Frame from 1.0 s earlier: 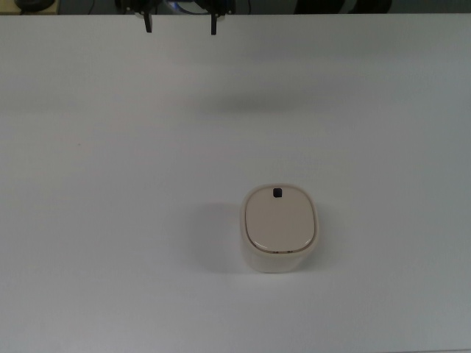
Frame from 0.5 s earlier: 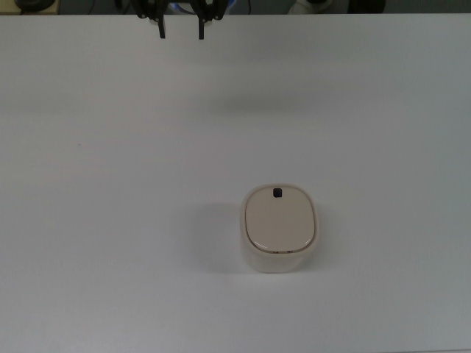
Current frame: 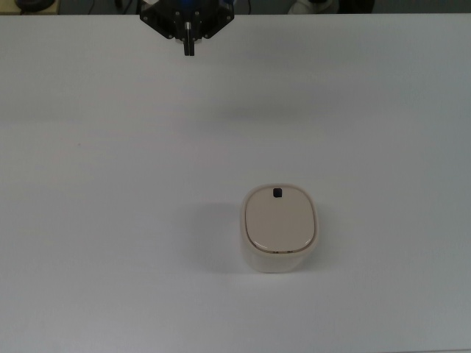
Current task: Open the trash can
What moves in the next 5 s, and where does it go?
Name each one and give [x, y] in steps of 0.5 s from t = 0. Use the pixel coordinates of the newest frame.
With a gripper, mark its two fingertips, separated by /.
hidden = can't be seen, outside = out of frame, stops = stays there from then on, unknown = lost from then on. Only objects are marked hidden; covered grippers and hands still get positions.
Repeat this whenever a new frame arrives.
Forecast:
gripper: [189, 52]/[192, 52] [223, 119]/[224, 119] [256, 172]/[257, 172] [284, 201]/[284, 201] [284, 203]/[284, 203] [285, 181]/[286, 181] [243, 93]/[244, 93] [210, 28]/[210, 28] [192, 27]/[223, 27] [177, 22]/[237, 23] [177, 23]/[237, 24]

